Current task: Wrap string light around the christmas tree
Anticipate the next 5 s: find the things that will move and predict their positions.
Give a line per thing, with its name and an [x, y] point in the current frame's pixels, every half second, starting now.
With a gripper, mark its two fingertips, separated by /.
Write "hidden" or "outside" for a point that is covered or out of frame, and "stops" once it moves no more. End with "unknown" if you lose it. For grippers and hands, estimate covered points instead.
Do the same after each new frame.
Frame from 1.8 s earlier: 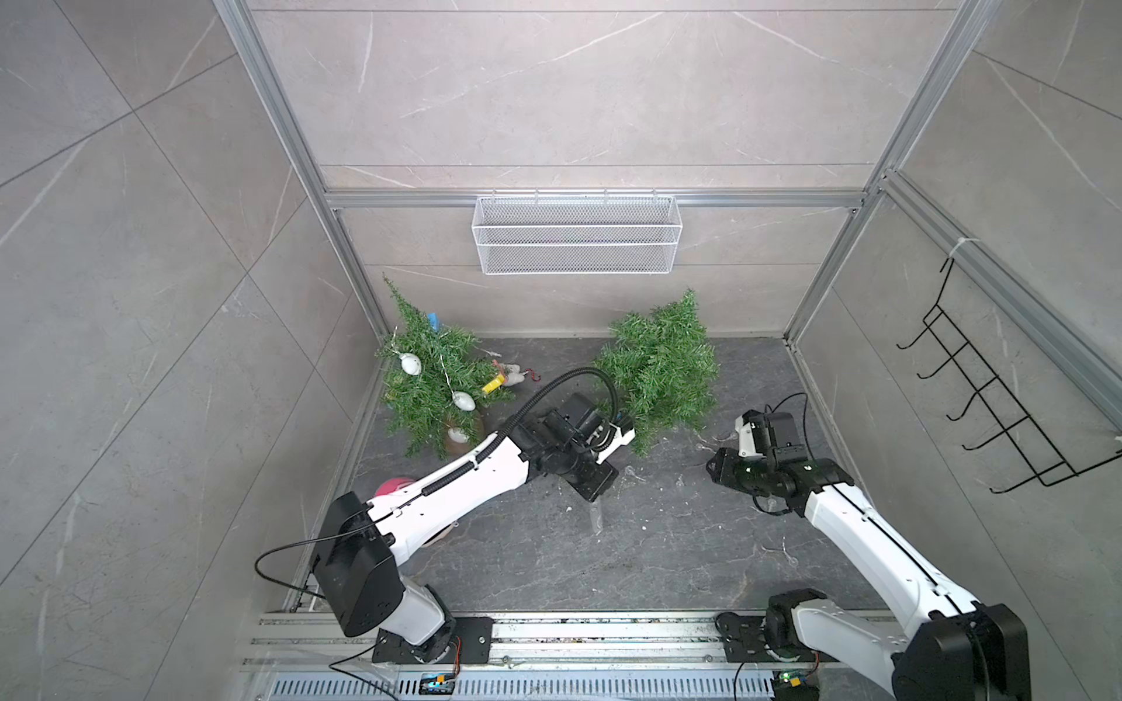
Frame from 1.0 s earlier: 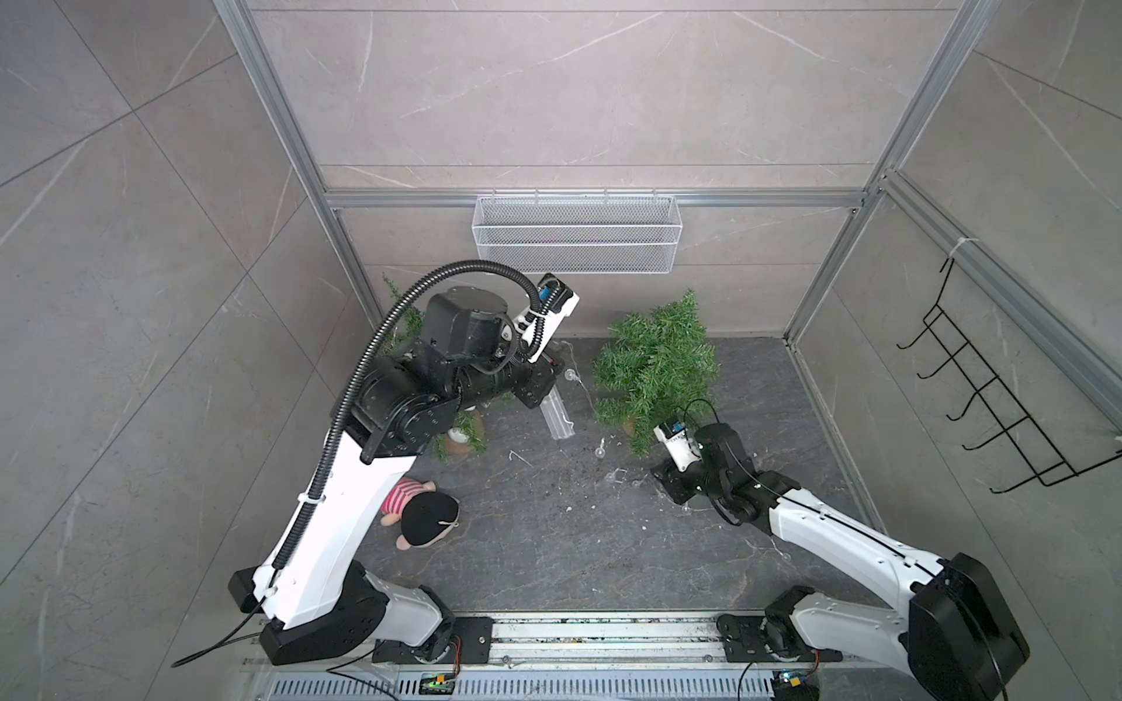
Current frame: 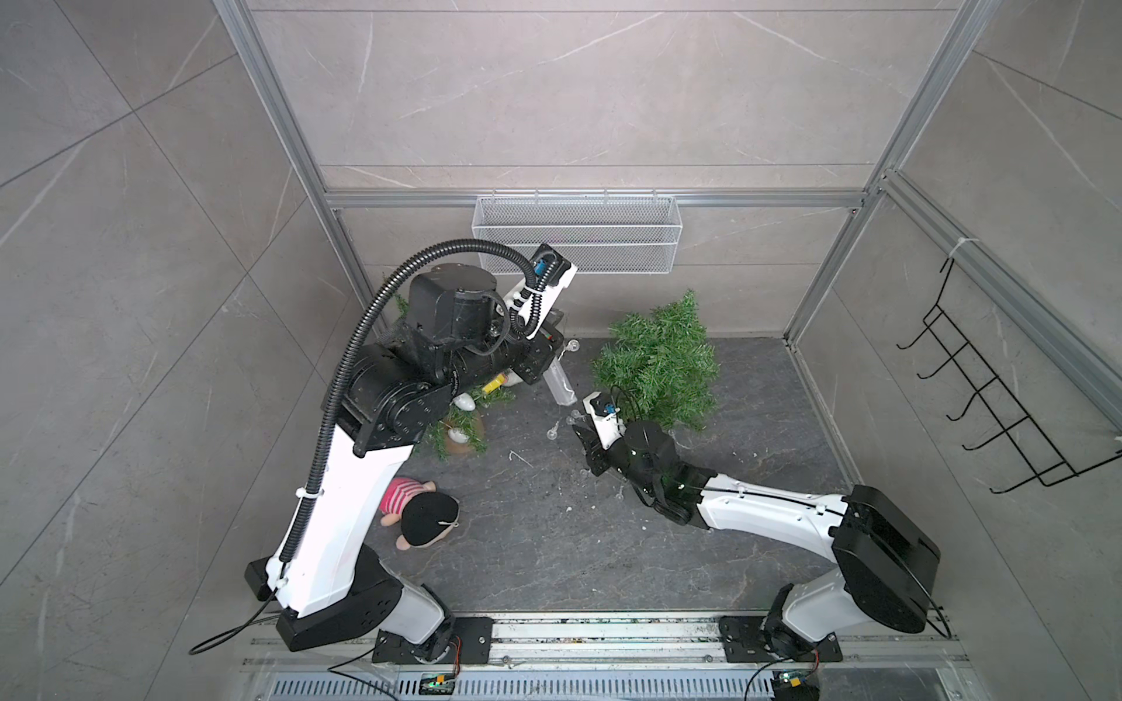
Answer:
string light with clear battery box: [575, 417] [575, 426] [575, 436] [572, 438] [597, 442] [623, 446] [639, 450] [641, 452] [636, 451] [639, 453] [644, 457]
robot's left gripper: [558, 315]/[560, 317] [551, 320]/[552, 321] [551, 317]/[552, 318] [547, 309]/[548, 310] [534, 307]/[536, 309] [550, 324]/[551, 325] [569, 348]/[570, 349] [571, 347]/[572, 348] [552, 357]/[553, 358] [560, 362]/[561, 362] [586, 352]/[587, 353]
robot's right gripper: [573, 427]/[584, 419] [563, 424]/[579, 412] [578, 466]/[594, 452] [564, 463]/[583, 448] [585, 452]/[586, 452] [671, 449]/[672, 449] [707, 464]/[709, 464] [722, 450]/[723, 450] [700, 448]/[701, 447] [716, 448]/[717, 448] [741, 422]/[742, 422]

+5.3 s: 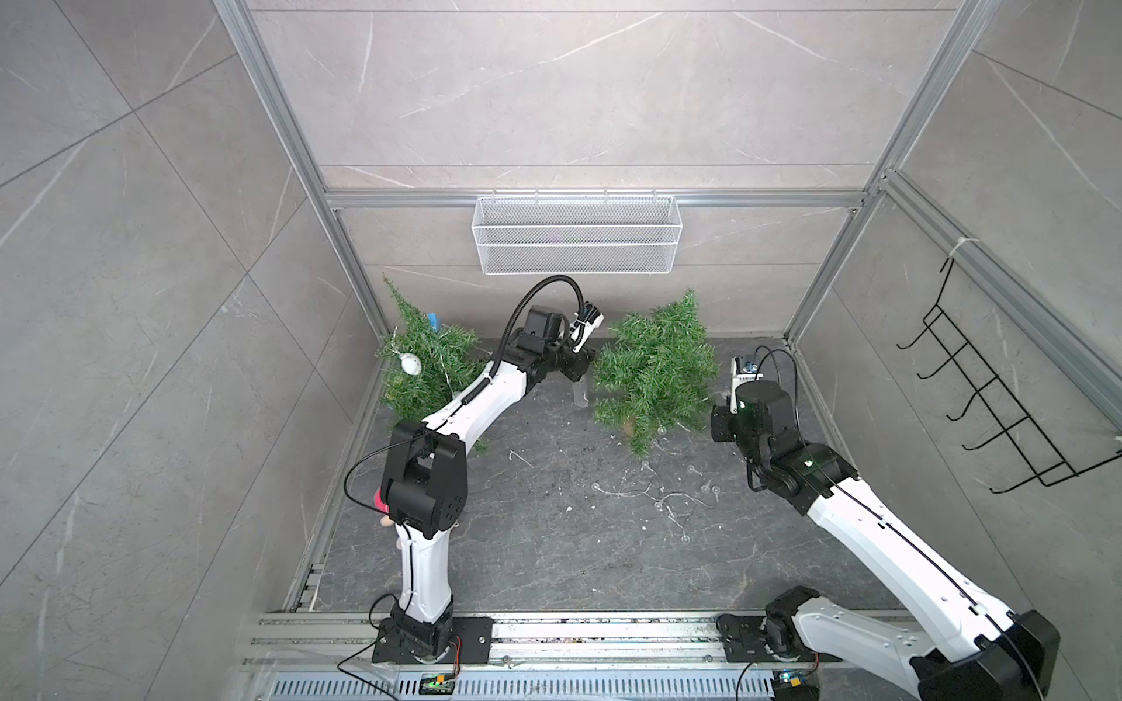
robot's left gripper: [592, 352]/[593, 353] [592, 356]/[594, 357] [592, 357]/[593, 357] [592, 358]/[593, 358] [592, 358]/[593, 359] [590, 362]/[591, 363] [591, 362]/[592, 363] [590, 366]/[593, 368] [589, 363]/[595, 367] [584, 373]/[594, 379] [571, 373]/[583, 379]
robot's right gripper: [728, 398]/[730, 398] [720, 371]/[721, 371] [725, 404]/[726, 404] [696, 379]/[697, 379] [723, 367]/[724, 366] [705, 362]/[716, 360] [703, 389]/[727, 387] [708, 415]/[734, 420] [716, 488]/[743, 500] [710, 503]/[731, 517] [708, 468]/[729, 478]

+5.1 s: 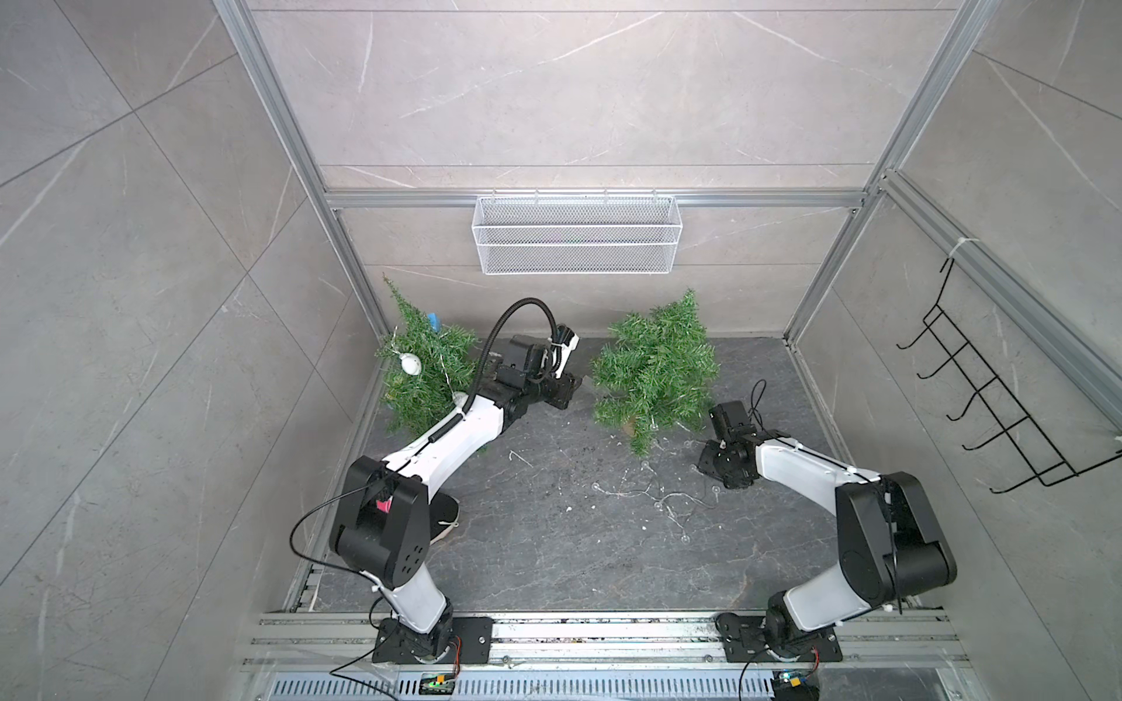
string light with clear battery box: [659, 463] [666, 461] [690, 445] [713, 410] [704, 384] [700, 391] [694, 405] [688, 422] [676, 430] [674, 423] [668, 441]
plain green Christmas tree: [657, 372] [657, 372] [657, 372] [657, 372] [658, 372] [661, 373] [661, 373] [659, 372] [656, 365] [641, 358] [632, 363]
robot's left gripper: [571, 377]/[583, 383] [577, 370]/[589, 377] [565, 346]/[578, 352] [566, 333]/[579, 339] [566, 336]/[579, 341] [566, 336]/[579, 342] [567, 350]/[580, 355] [618, 370]/[650, 391] [639, 343]/[653, 352] [638, 343]/[639, 344] [625, 352]/[627, 352]
robot's right gripper: [706, 466]/[724, 474] [751, 451]/[753, 452] [801, 381]/[802, 382] [764, 293]/[766, 294] [685, 277]/[686, 277] [671, 294]/[689, 297] [736, 357]/[756, 366] [682, 332]/[699, 341] [671, 329]/[687, 337] [691, 306]/[711, 314] [714, 385]/[734, 392]

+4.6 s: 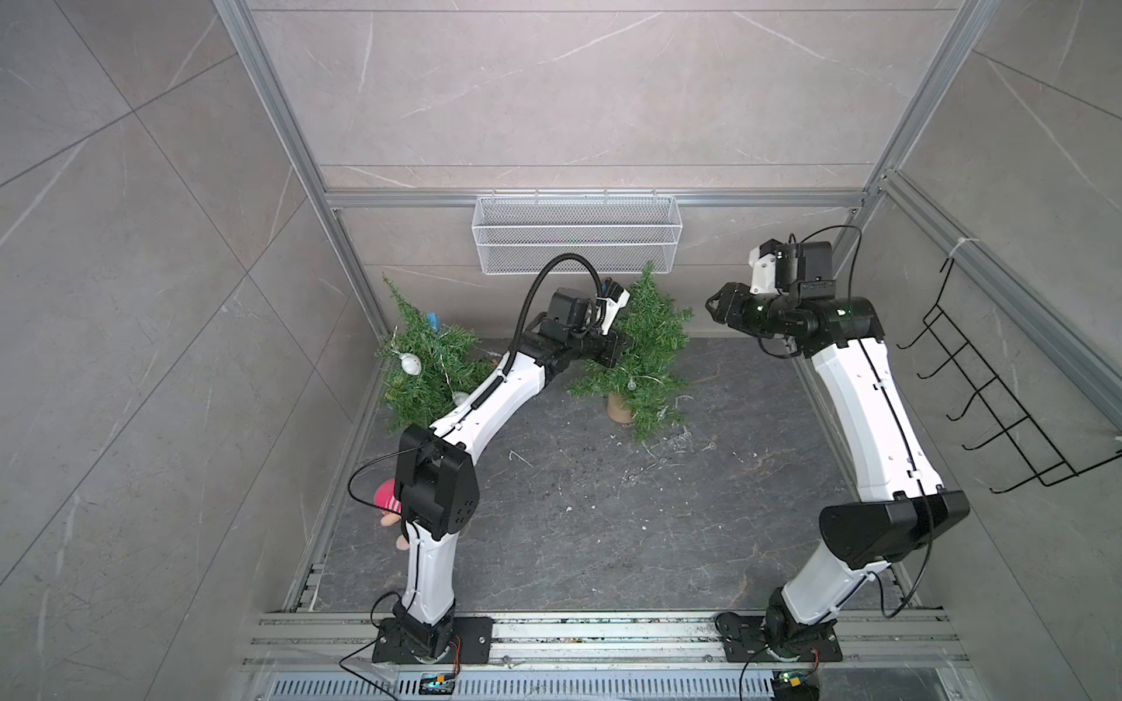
string light with clear battery box: [673, 421] [666, 447] [665, 450] [678, 445] [719, 427] [730, 399] [716, 353] [686, 336] [666, 333] [660, 330] [651, 330]
plain green Christmas tree: [636, 356] [631, 365] [631, 365] [631, 365] [637, 377] [660, 408] [665, 419] [654, 418] [648, 426] [641, 428] [639, 432]
robot's left gripper: [632, 342]/[633, 342] [623, 356]/[625, 356] [623, 356]/[624, 357] [622, 353]/[623, 353] [632, 365]/[633, 365] [650, 386]/[651, 386] [662, 405]/[665, 407] [635, 393]/[645, 399] [621, 390]/[638, 401] [607, 391]/[628, 404] [576, 380]/[601, 394]
robot's right gripper: [707, 304]/[729, 313] [707, 423]/[727, 431] [664, 452]/[685, 465] [682, 460]/[683, 461] [786, 356]/[786, 357] [791, 275]/[792, 276] [759, 249]/[760, 249] [689, 250]/[690, 250] [662, 259]/[663, 259] [656, 259]/[657, 259] [650, 261]/[651, 261]

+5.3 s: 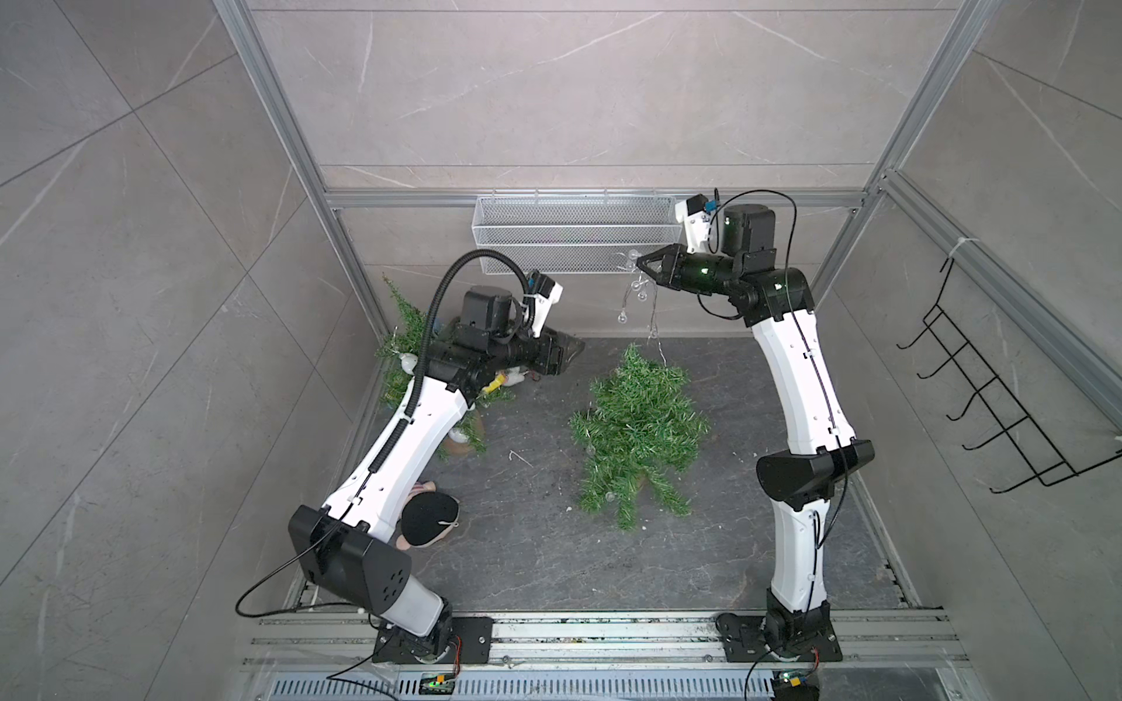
string light with clear battery box: [643, 328] [624, 329] [615, 333] [614, 333] [608, 336] [577, 350] [568, 339] [563, 326] [574, 334] [582, 367] [592, 378]
robot's left gripper: [559, 336]/[585, 347] [560, 293]/[584, 299] [574, 292]/[589, 297] [577, 289]/[589, 295] [580, 296]/[581, 297] [535, 265]/[537, 265] [531, 234]/[532, 234] [535, 204]/[537, 205] [557, 215]/[558, 216] [578, 291]/[580, 293] [582, 332]/[584, 333]
robot's right gripper: [638, 263]/[639, 263] [615, 277]/[615, 277] [605, 284]/[605, 284] [603, 287]/[603, 287] [599, 290]/[603, 291] [609, 303]/[621, 307] [619, 313]/[632, 316] [649, 313]/[665, 314] [645, 334]/[661, 335] [652, 349]/[668, 351] [679, 390]/[695, 391]

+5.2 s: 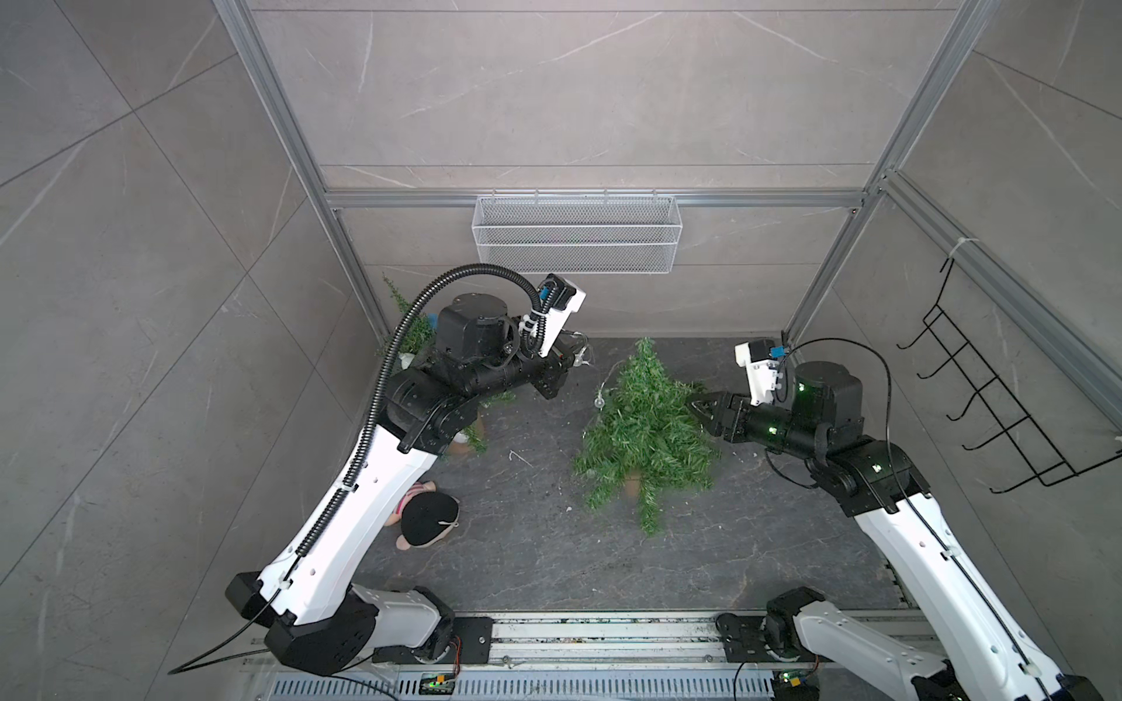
string light with clear battery box: [596, 382] [594, 377] [590, 375] [572, 368] [566, 368] [571, 365] [576, 348] [573, 350] [572, 352] [566, 350] [545, 373]
robot's left gripper: [585, 340]/[586, 341] [588, 345]/[589, 346] [588, 343]/[589, 344] [571, 336]/[572, 336] [570, 338]/[571, 339] [511, 336]/[543, 347] [547, 383]/[572, 392] [570, 363]/[587, 372] [582, 360]/[587, 363] [539, 326]/[542, 327] [517, 311]/[521, 312]
robot's right gripper: [686, 400]/[703, 401] [682, 403]/[699, 400] [590, 396]/[609, 382] [567, 371]/[590, 352] [561, 352]/[567, 347] [566, 333]/[572, 328] [563, 316]/[569, 312] [557, 322]/[563, 318] [556, 324]/[561, 320] [557, 325]/[571, 315] [562, 335]/[580, 322]

